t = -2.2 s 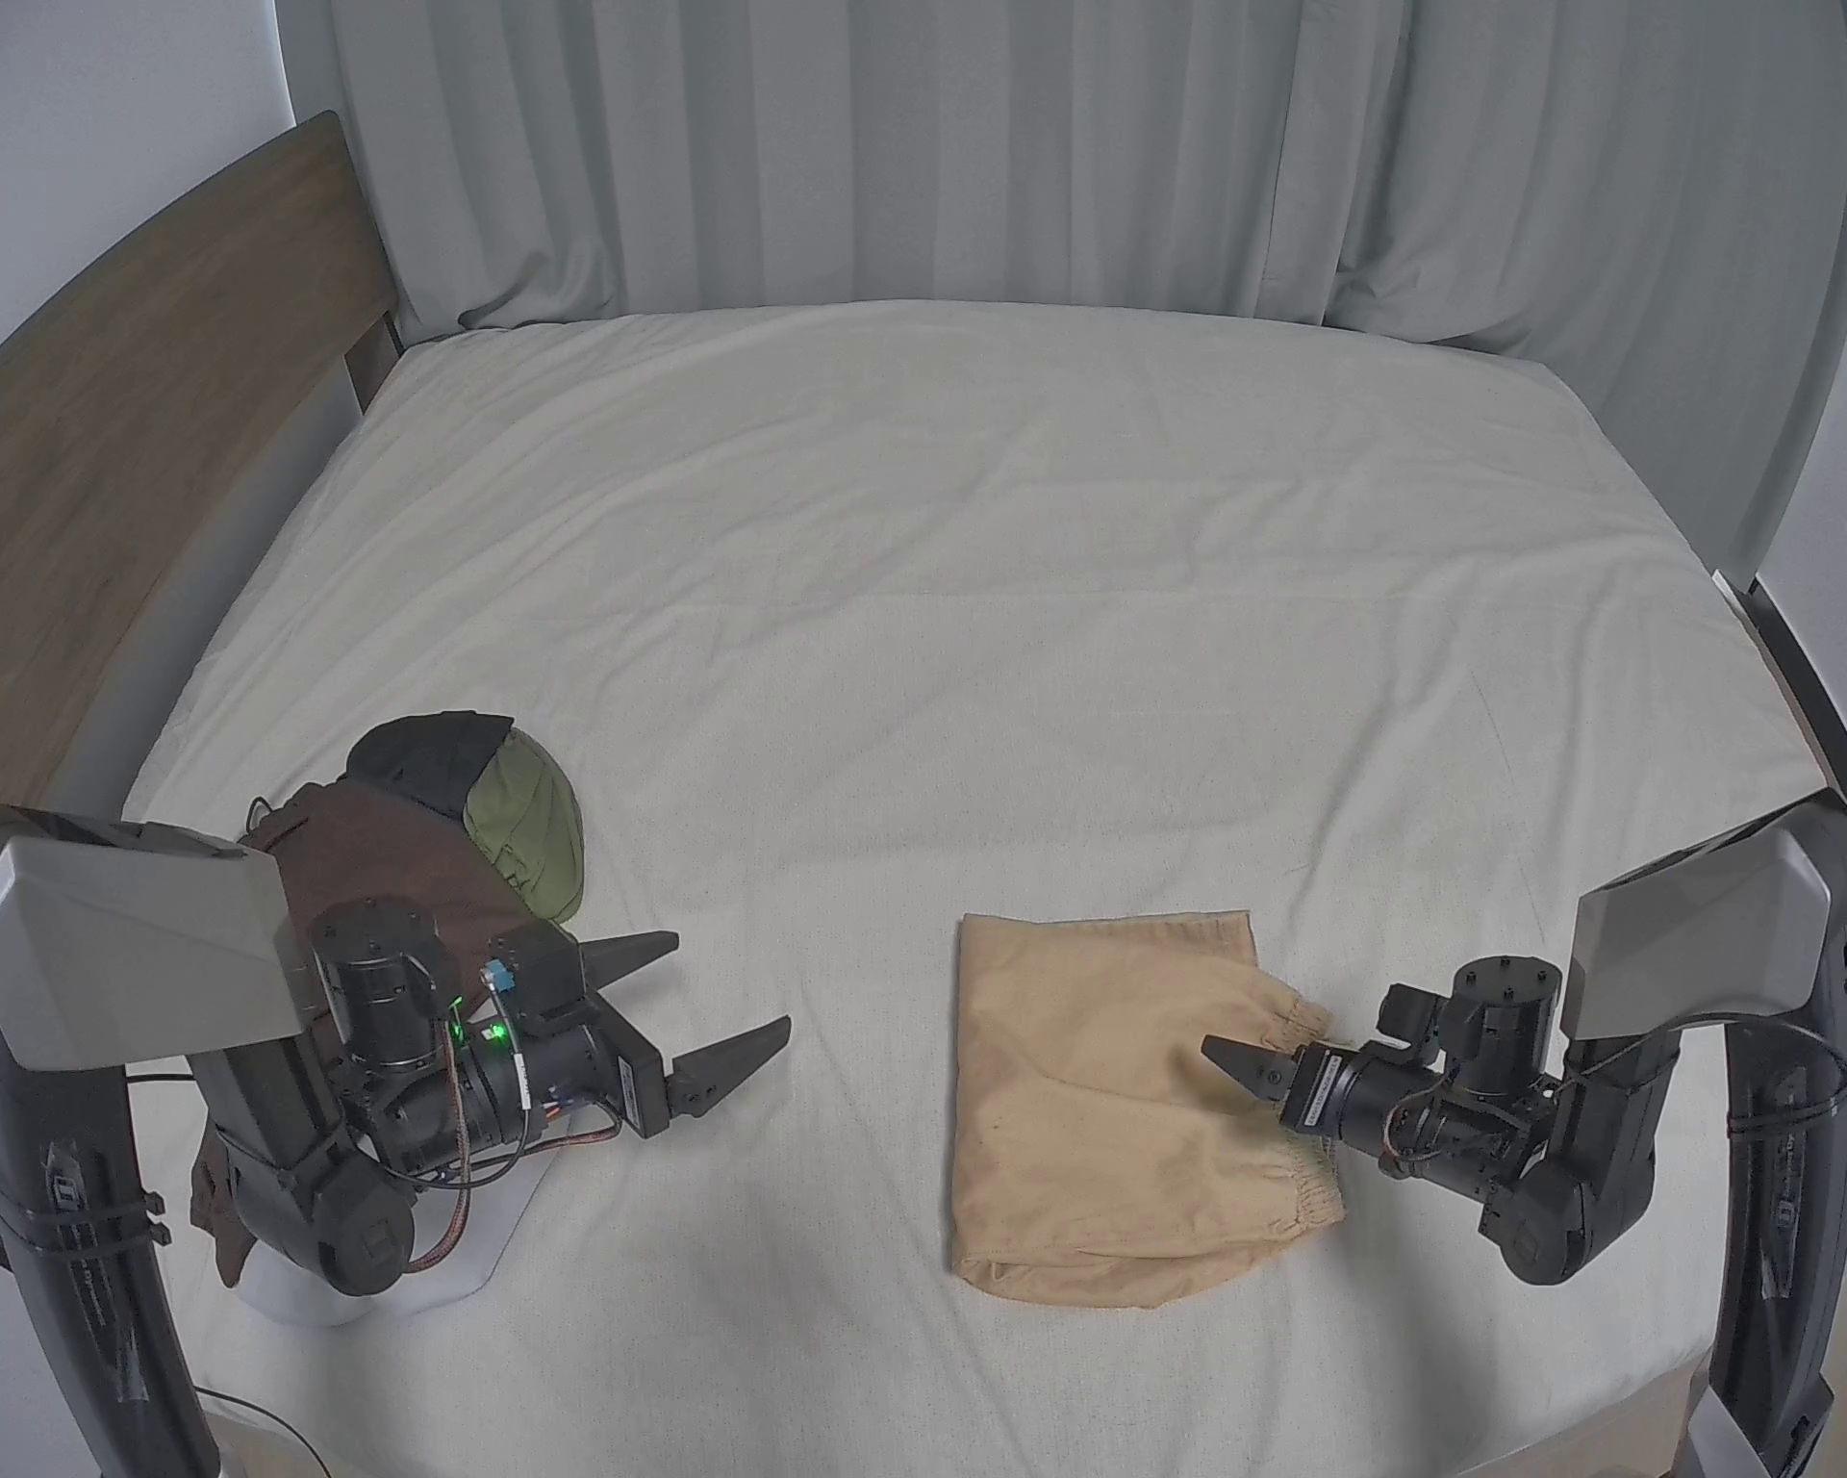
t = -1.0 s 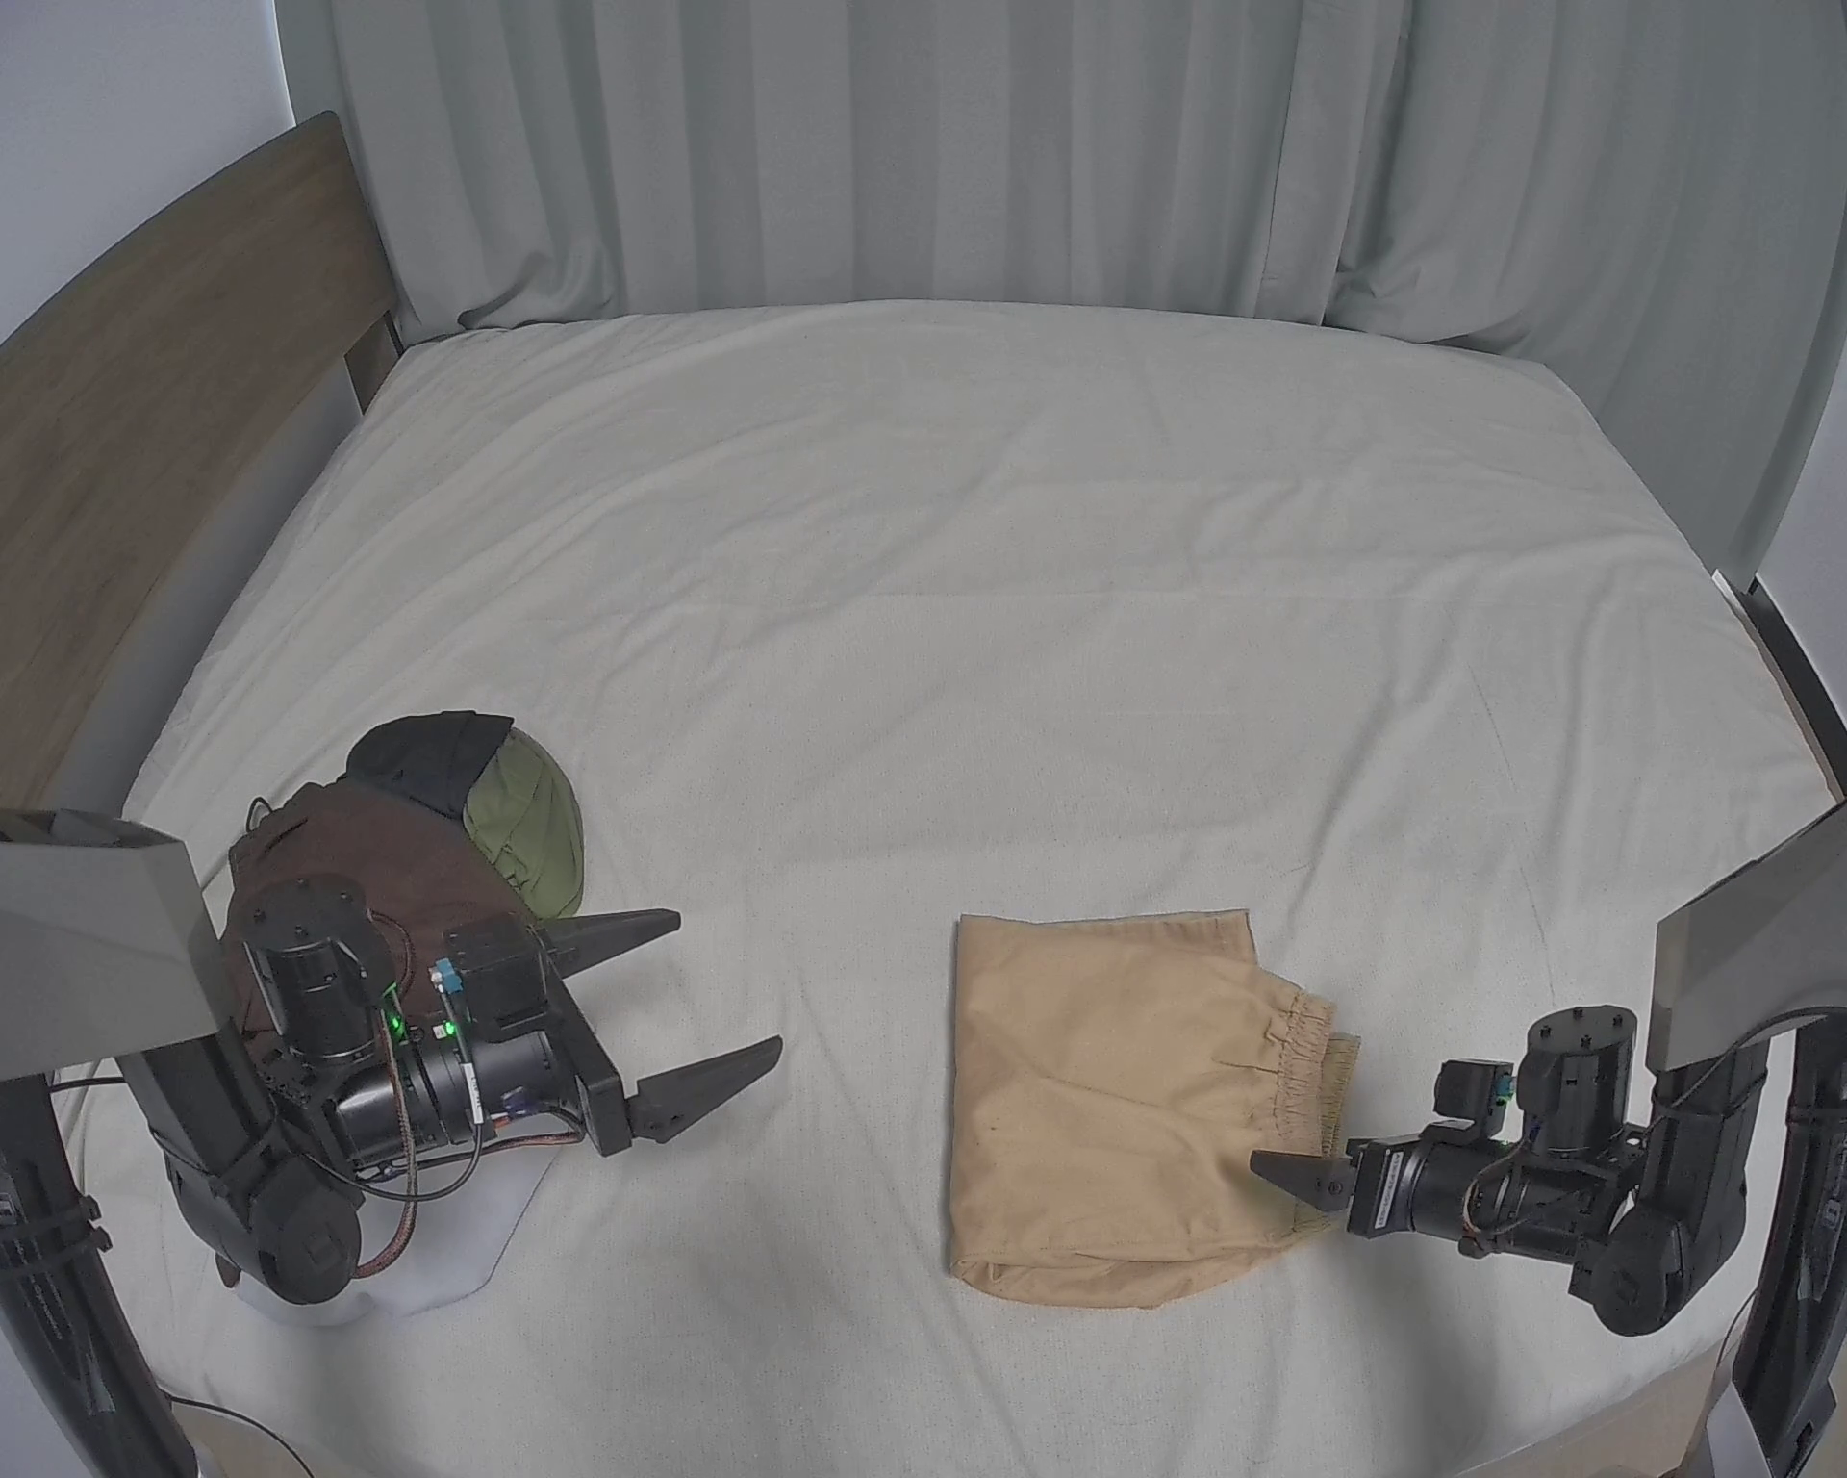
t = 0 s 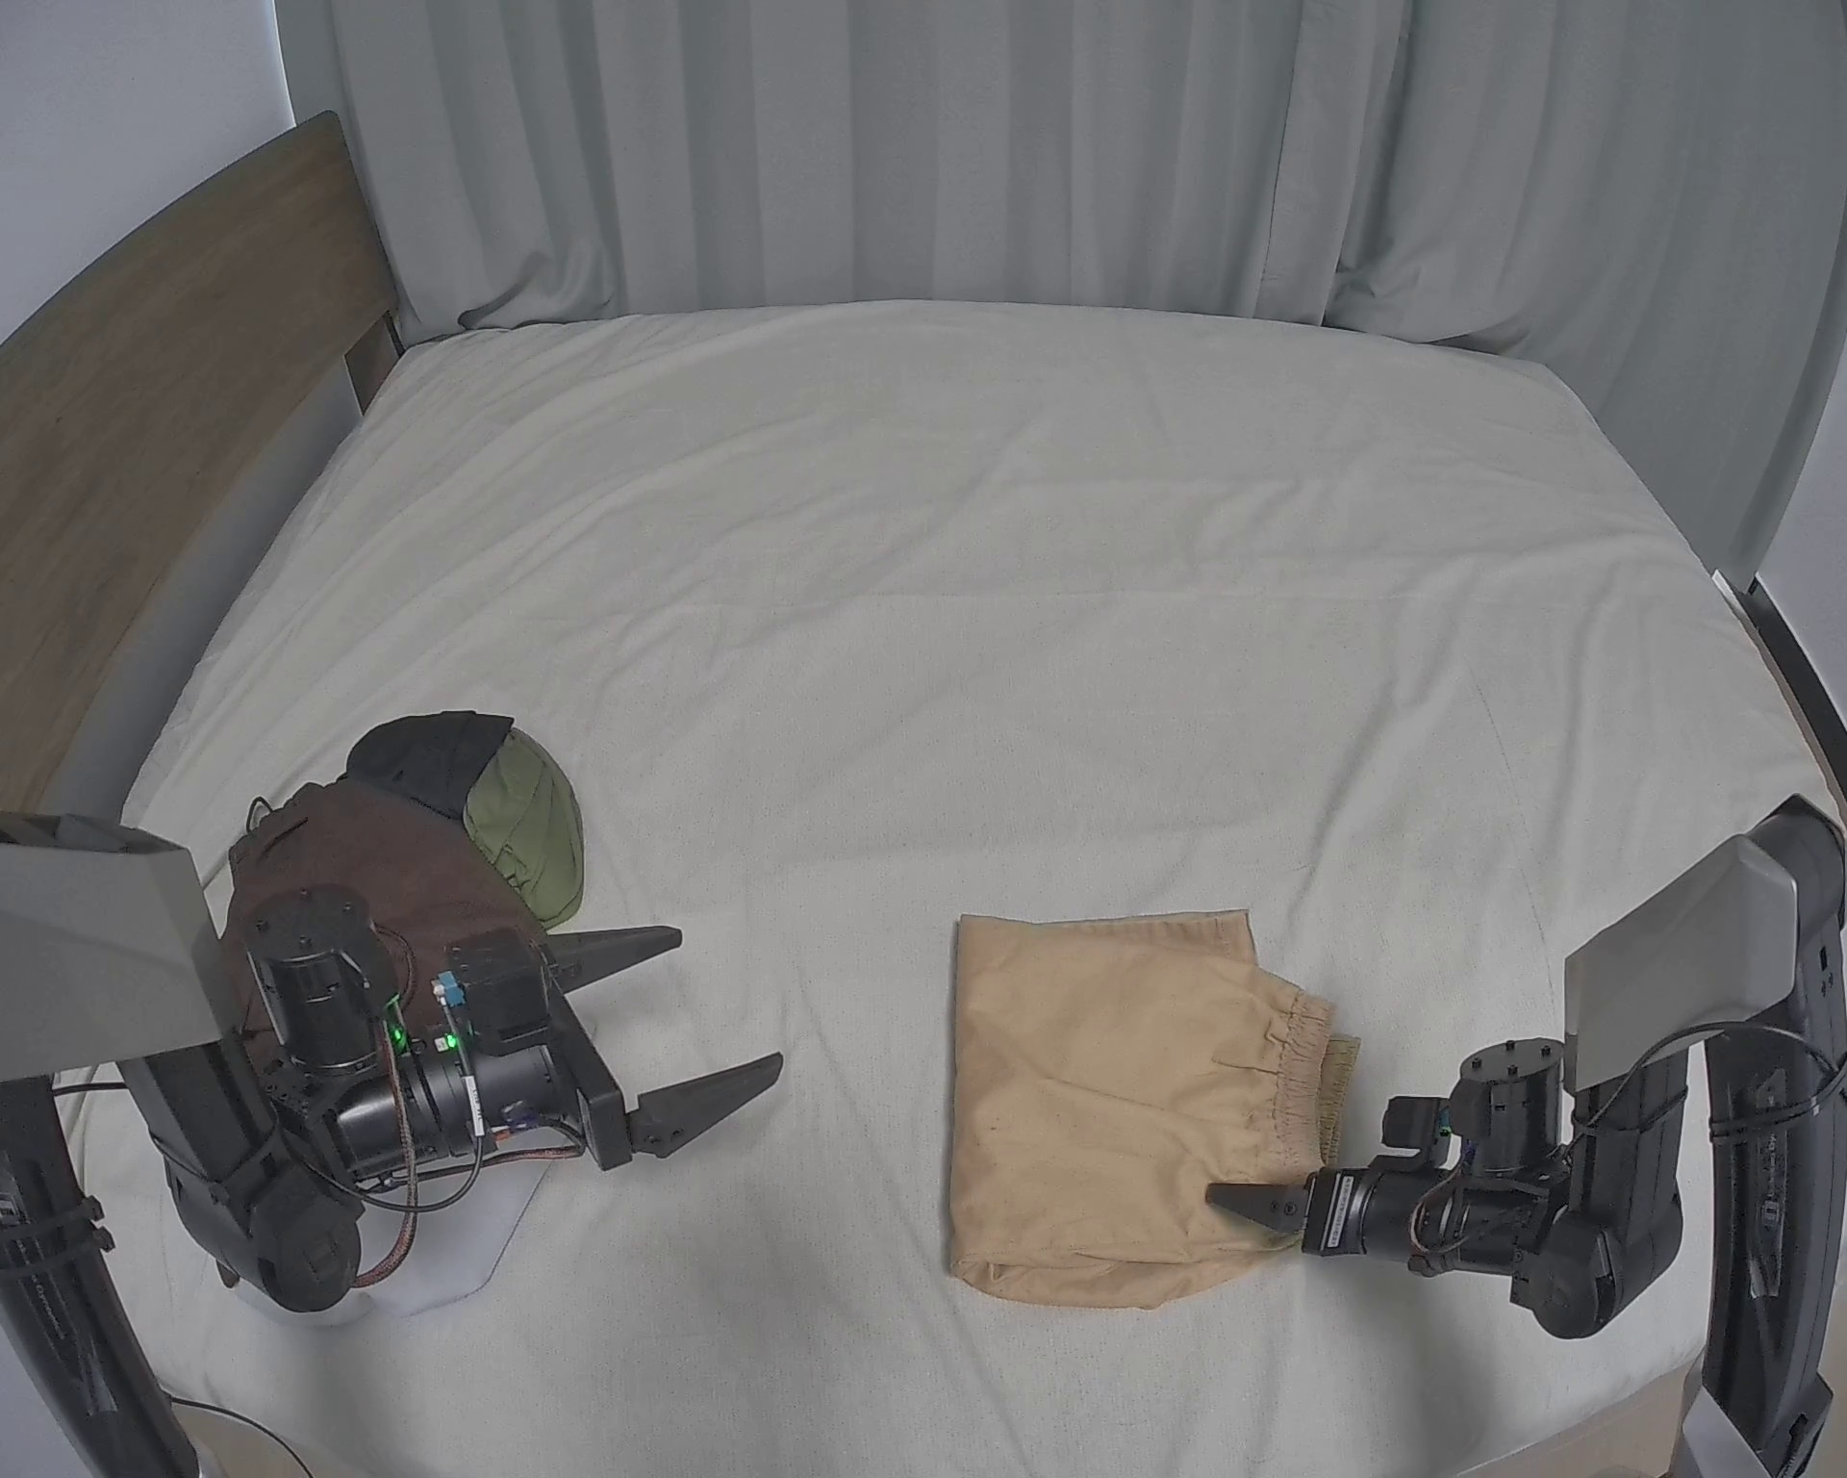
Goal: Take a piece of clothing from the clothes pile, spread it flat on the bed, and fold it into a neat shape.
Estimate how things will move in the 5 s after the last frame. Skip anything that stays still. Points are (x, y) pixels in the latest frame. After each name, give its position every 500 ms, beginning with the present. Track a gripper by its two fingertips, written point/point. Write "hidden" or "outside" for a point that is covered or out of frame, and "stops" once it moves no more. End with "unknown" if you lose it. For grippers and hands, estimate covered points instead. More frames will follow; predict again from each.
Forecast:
folded tan shorts: (1134, 1106) (1137, 1103) (1132, 1094) (1127, 1085) (1123, 1077) (1119, 1072) (1101, 1028) (1069, 958) (1052, 870) (1040, 777) (1027, 684)
robot's left gripper: (680, 942)/(775, 1064) (681, 949)/(775, 1070) (679, 953)/(773, 1073) (678, 958)/(772, 1078) (673, 957)/(768, 1077) (640, 938)/(736, 1056) (633, 933)/(730, 1050) (616, 929)/(713, 1042) (615, 934)/(712, 1047) stops
robot's right gripper: (1215, 1187)/(1303, 1187) (1252, 1188)/(1266, 1188) (1240, 1136)/(1256, 1136) (1222, 1088)/(1237, 1086) (1221, 1070)/(1235, 1067) (1219, 1054)/(1231, 1049) (1203, 981)/(1213, 975) (1176, 897)/(1183, 890) (1147, 751)/(1152, 750) (1102, 673)/(1108, 676) (1107, 604)/(1113, 610)

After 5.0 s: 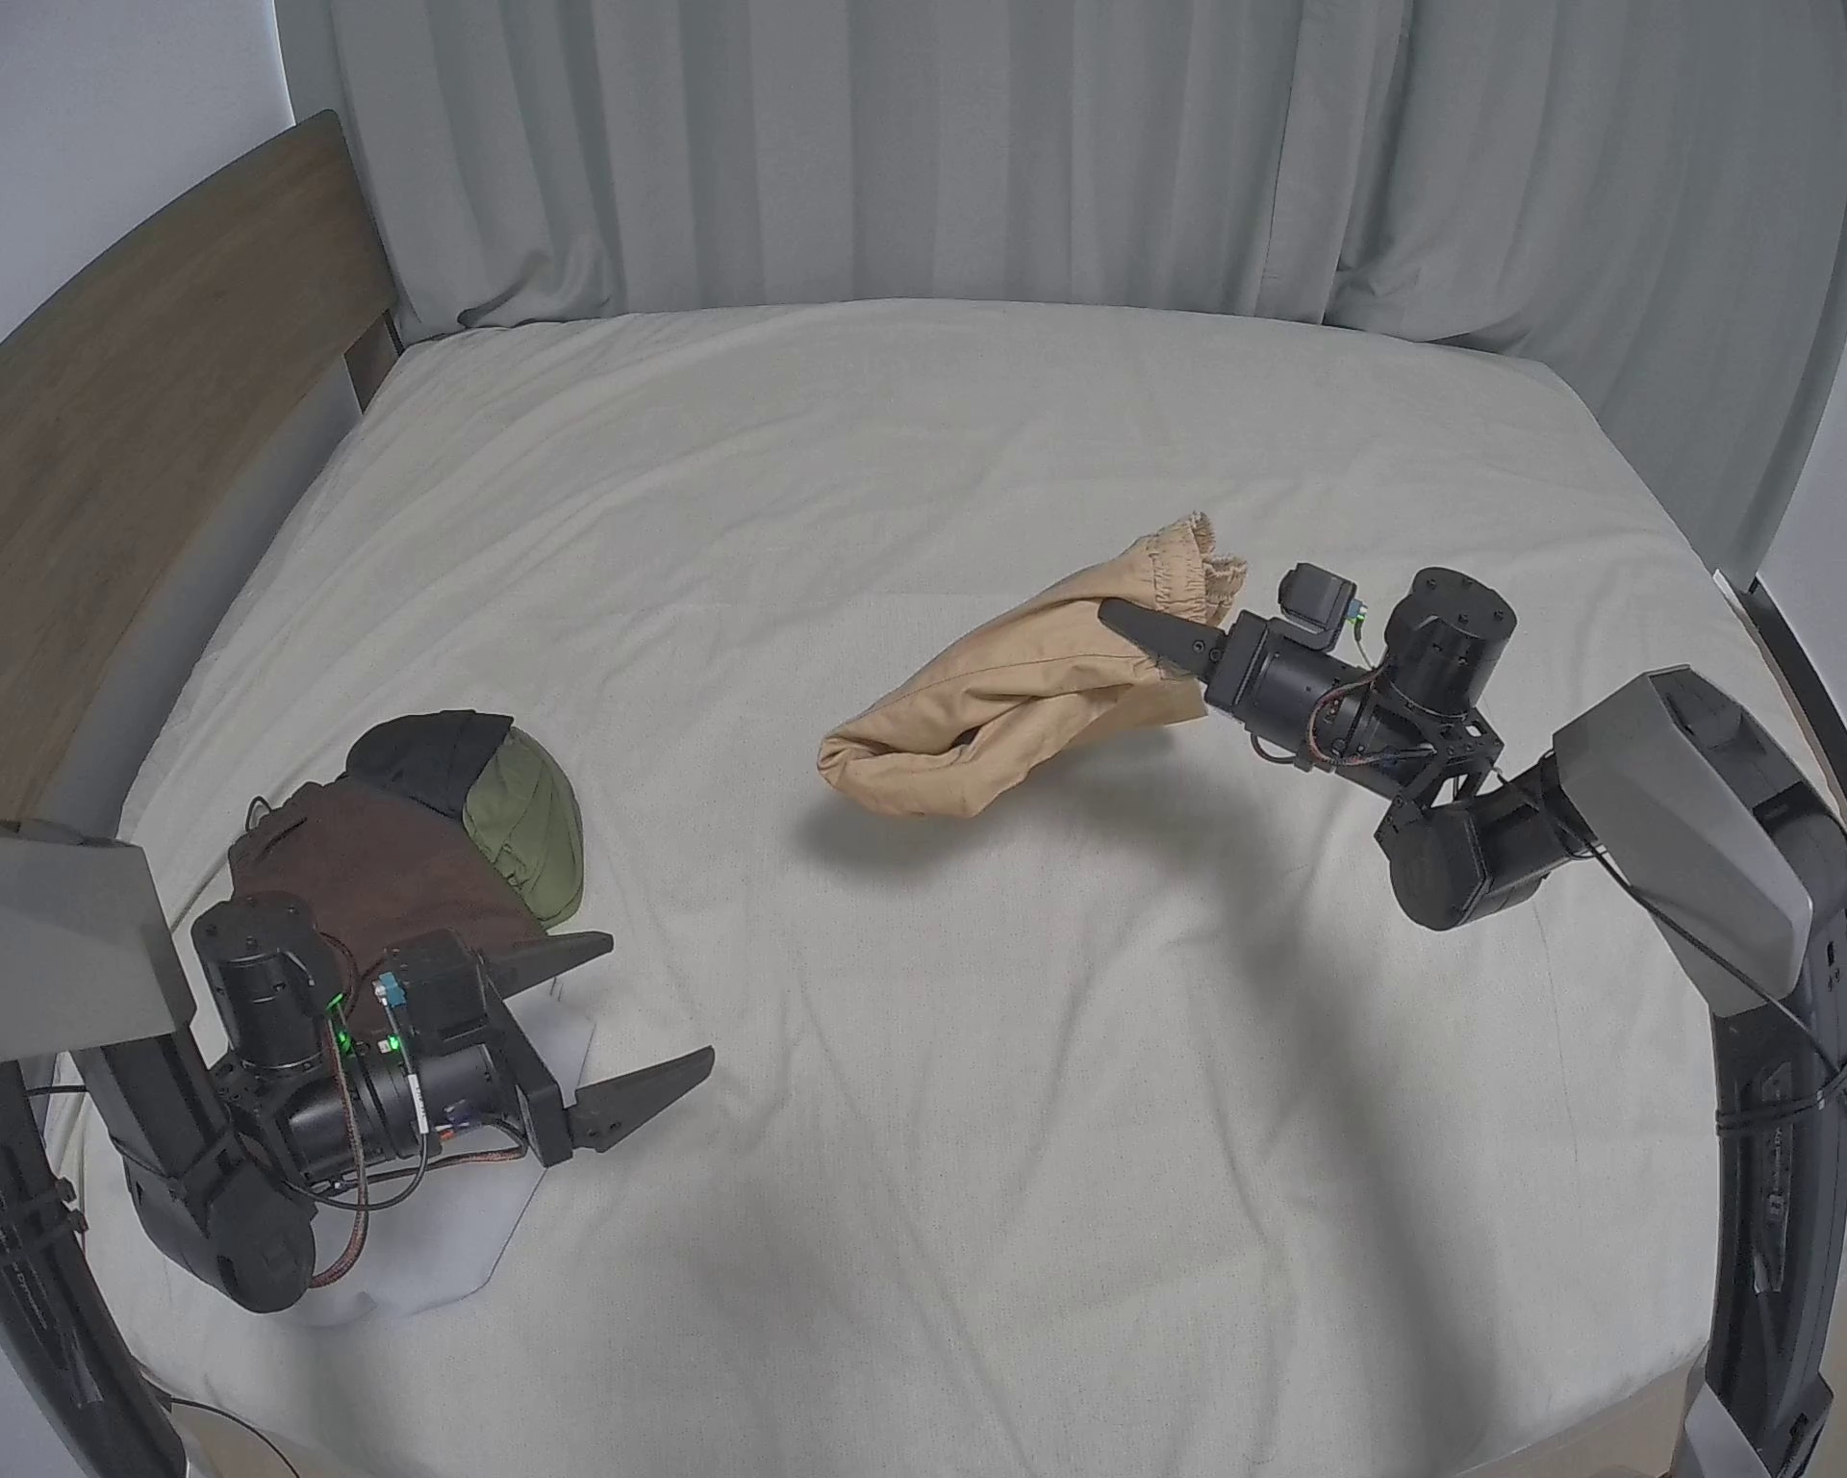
folded tan shorts: (1027, 684) (1013, 753) (1013, 826) (1021, 844) (1030, 857) stops
robot's left gripper: (612, 947)/(708, 1058) (603, 947)/(698, 1056) (601, 950)/(696, 1058) (602, 949)/(697, 1058) (600, 938)/(696, 1046) (597, 934)/(693, 1042) (598, 934)/(694, 1043) (606, 925)/(702, 1041) (632, 876)/(721, 1095) (388, 872)/(506, 1153) (211, 997)/(338, 1205)
robot's right gripper: (1107, 604)/(1113, 610) (1096, 708)/(1103, 712) (1111, 830)/(1119, 831) (1095, 866)/(1133, 868) (1178, 859)/(1229, 863) (1144, 816)/(1197, 816) (1090, 893)/(1153, 885) (1111, 835)/(1179, 817) (1278, 728)/(1372, 651) (1608, 779)/(1684, 651) (1790, 1109)/outside

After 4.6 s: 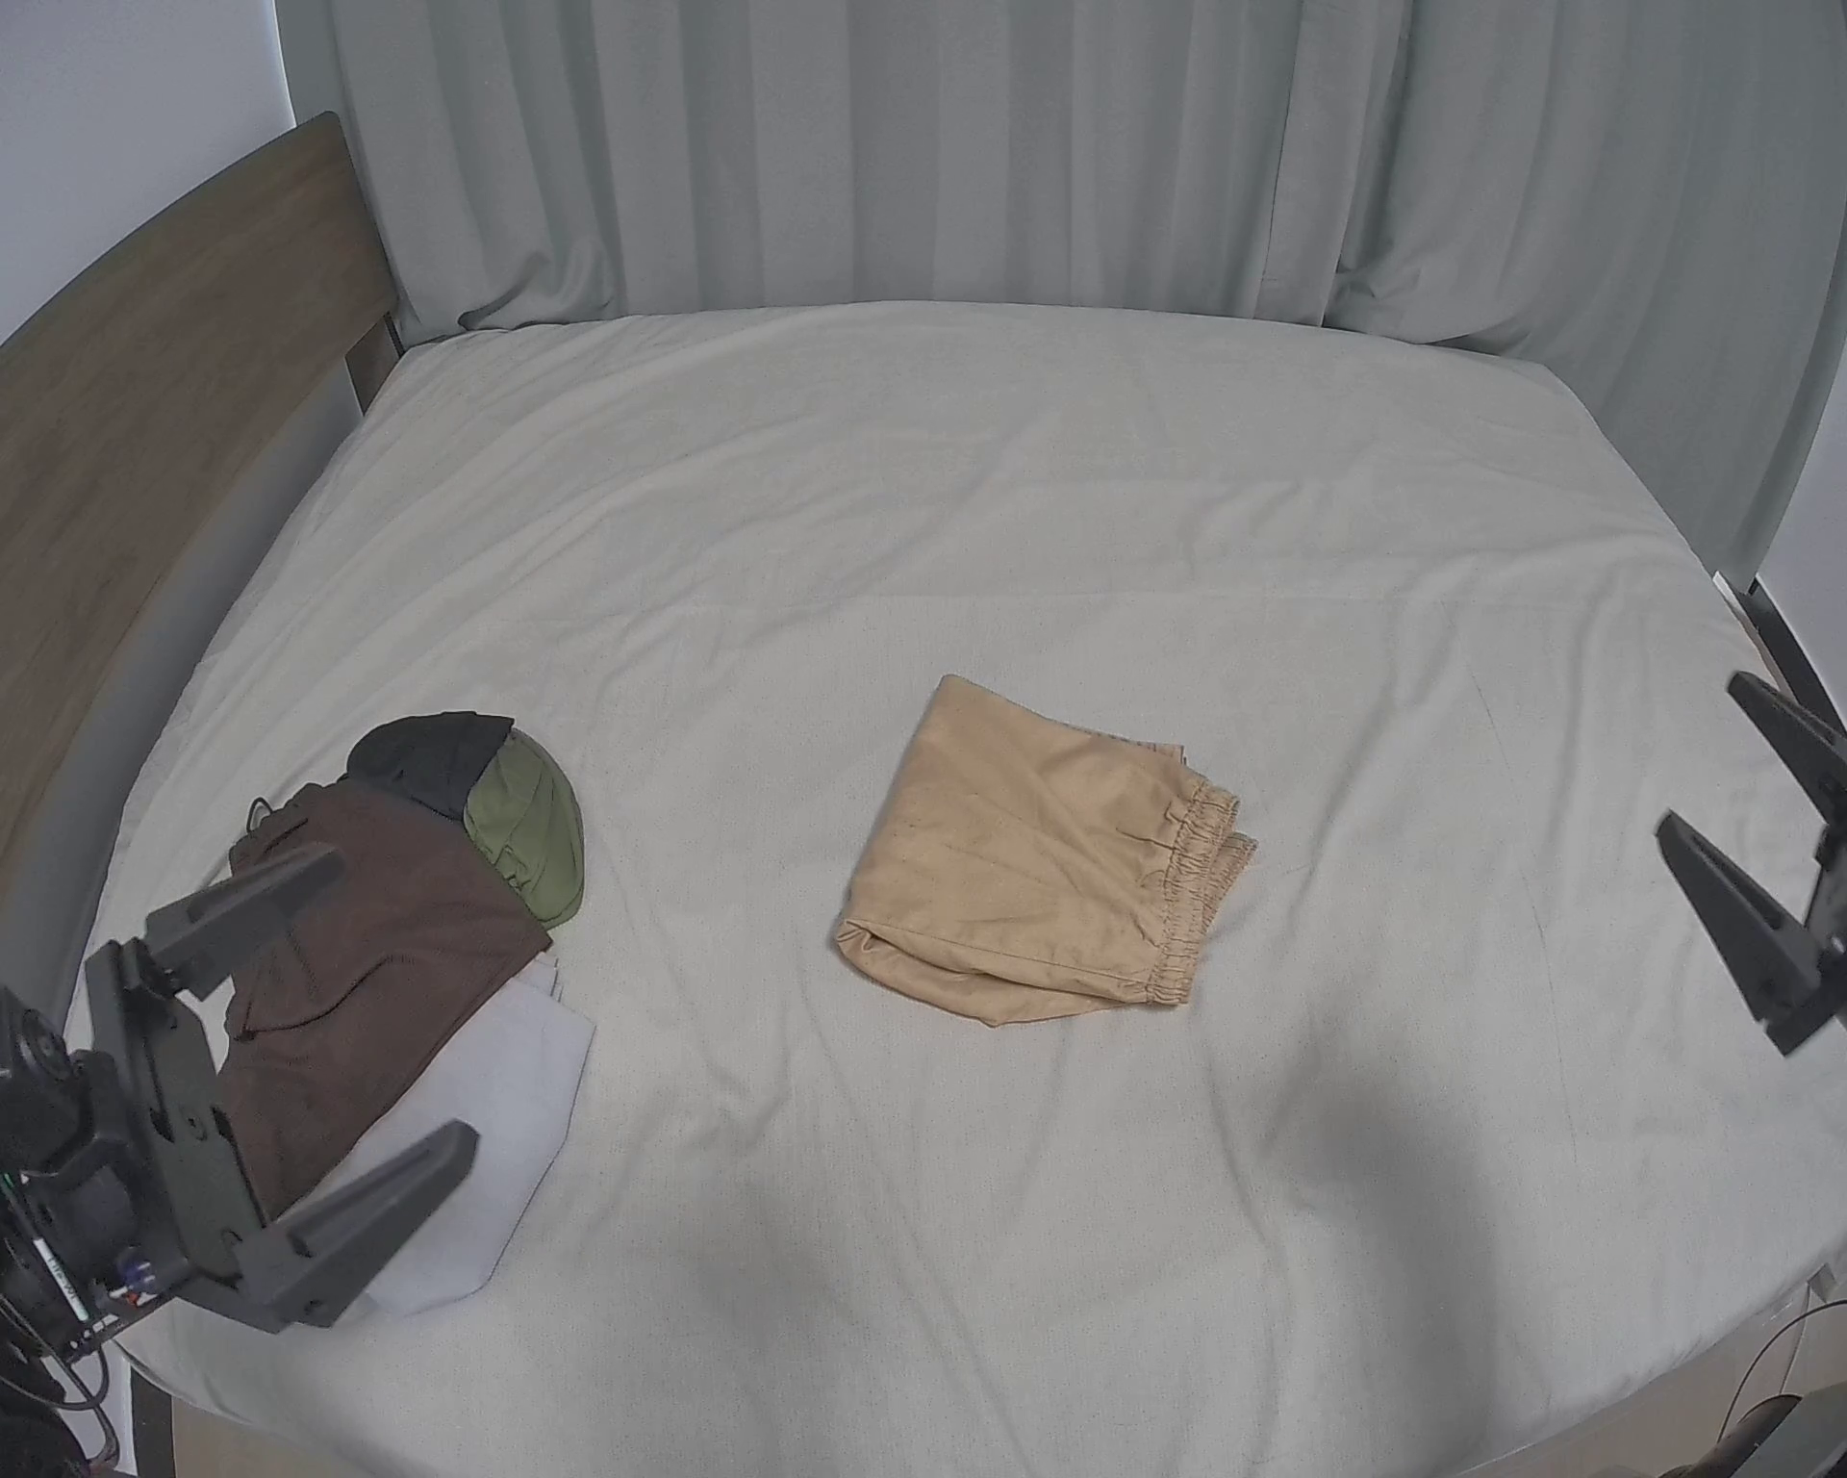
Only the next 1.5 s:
robot's left gripper: (329, 864)/(450, 1131) (193, 1054)/(323, 1251) (128, 1200)/(273, 1355) (89, 1239)/(223, 1318)
robot's right gripper: (1678, 814)/(1745, 677) (1799, 1182)/outside (1742, 1239)/(1839, 1143) (1736, 1242)/(1834, 1169)

